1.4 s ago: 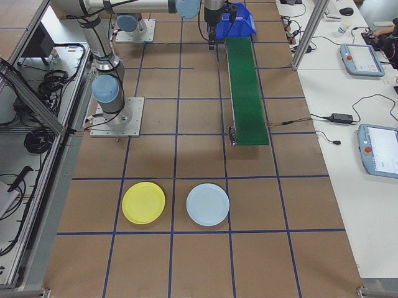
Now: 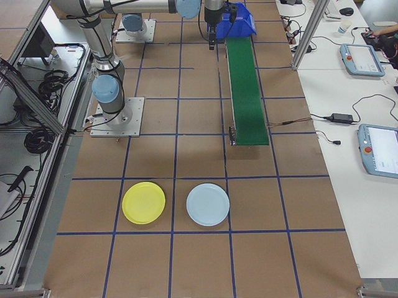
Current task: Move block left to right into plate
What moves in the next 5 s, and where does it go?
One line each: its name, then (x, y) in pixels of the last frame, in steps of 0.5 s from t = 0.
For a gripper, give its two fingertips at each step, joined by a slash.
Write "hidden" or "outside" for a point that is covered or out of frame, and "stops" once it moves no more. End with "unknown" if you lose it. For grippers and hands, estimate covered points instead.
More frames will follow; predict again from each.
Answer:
purple block: hidden hidden hidden hidden hidden hidden hidden hidden (244, 15) (244, 22) (244, 31)
robot's left gripper: outside (229, 3)/(227, 11) (235, 5)/(233, 14) (239, 7)/(239, 15) (241, 12)/(242, 19) (240, 17)/(241, 23) (239, 23)/(240, 25) (246, 5)/(247, 7) (247, 6)/(247, 8) (244, 22)/(245, 28) (243, 26)/(244, 32)

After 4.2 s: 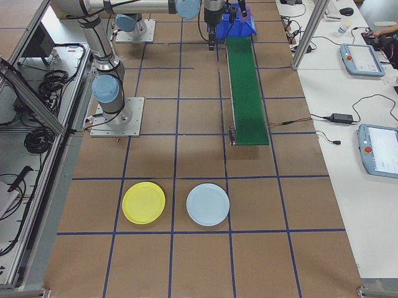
purple block: (244, 15) (244, 25) (243, 34) hidden hidden hidden hidden (246, 53) (247, 57) (247, 60) (248, 64)
robot's left gripper: (246, 13)/(246, 15) (243, 24)/(244, 30) (243, 26)/(244, 32) (245, 14)/(246, 22) outside/(239, 7) outside/(233, 4) outside/(234, 4) (226, 2)/(233, 8) (218, 10)/(225, 17) (216, 11)/(222, 18) (215, 12)/(222, 20)
robot's right gripper: (212, 38)/(212, 51) (212, 40)/(211, 53) (214, 42)/(213, 54) (218, 52)/(217, 64) (226, 59)/(225, 71) (241, 70)/(241, 83) (247, 88)/(248, 104) (247, 98)/(248, 114) (247, 101)/(248, 118) stops

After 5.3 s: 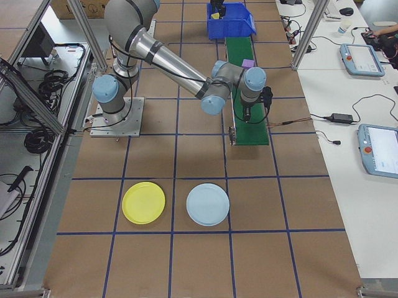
purple block: (248, 66) (249, 69) hidden hidden hidden hidden (251, 95) (252, 98) (253, 102) (253, 107) (254, 111)
yellow block: (217, 18) (217, 18) (219, 15) (223, 10) (228, 7) (233, 11) (235, 27) (236, 37) (238, 42) (238, 47) (239, 51)
robot's left gripper: (215, 14)/(221, 21) (216, 16)/(220, 22) (216, 17)/(220, 22) (221, 9)/(225, 15) outside (231, 6)/(233, 10) (234, 25)/(236, 29) (235, 29)/(238, 35) (239, 23)/(242, 29) outside outside
robot's right gripper: (245, 101)/(245, 118) (248, 102)/(248, 118) (251, 103)/(251, 120) (251, 103)/(252, 120) (251, 103)/(252, 120) (251, 103)/(252, 120) (252, 102)/(253, 119) (255, 96)/(255, 112) (255, 94)/(254, 110) (259, 96)/(257, 112) (258, 104)/(257, 117)

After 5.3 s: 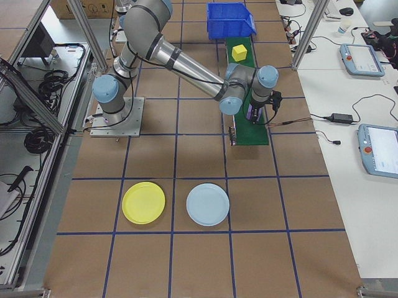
purple block: (254, 113) (255, 116) (249, 129) (231, 162) (212, 194) (209, 199) stops
yellow block: (239, 53) (240, 57) (241, 60) (241, 65) (242, 69) (242, 73) (243, 77) (243, 82) (244, 86) (245, 91) (245, 96)
robot's right gripper: (254, 110)/(252, 118) (254, 113)/(254, 120) (248, 129)/(248, 136) (224, 169)/(224, 177) (207, 189)/(208, 207) (207, 191)/(207, 212) (214, 181)/(214, 202) (238, 143)/(240, 161) (247, 110)/(253, 126) (252, 100)/(255, 116) (252, 95)/(255, 112)

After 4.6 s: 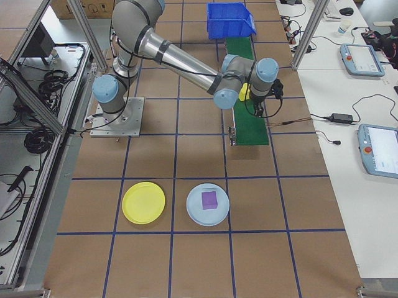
yellow block: (245, 92) (245, 97) (246, 101) (247, 106) (248, 110) (237, 123) (198, 156) (160, 189) (138, 206) (134, 206) (134, 206)
robot's right gripper: (252, 99)/(256, 115) (252, 95)/(255, 112) (250, 90)/(252, 106) (244, 99)/(247, 111) (245, 107)/(247, 114) (243, 121)/(244, 128) (213, 163)/(213, 172) (160, 193)/(156, 203) (144, 191)/(138, 207) (144, 190)/(136, 209) (147, 189)/(138, 210)

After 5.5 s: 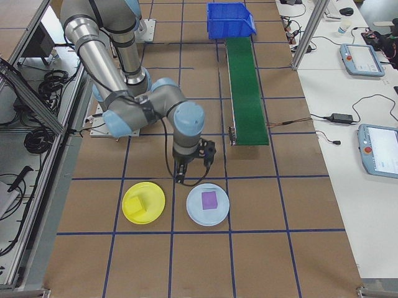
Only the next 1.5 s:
robot's right gripper: (184, 158)/(180, 179) (212, 92)/(209, 108) (213, 49)/(210, 62) (212, 34)/(209, 47)

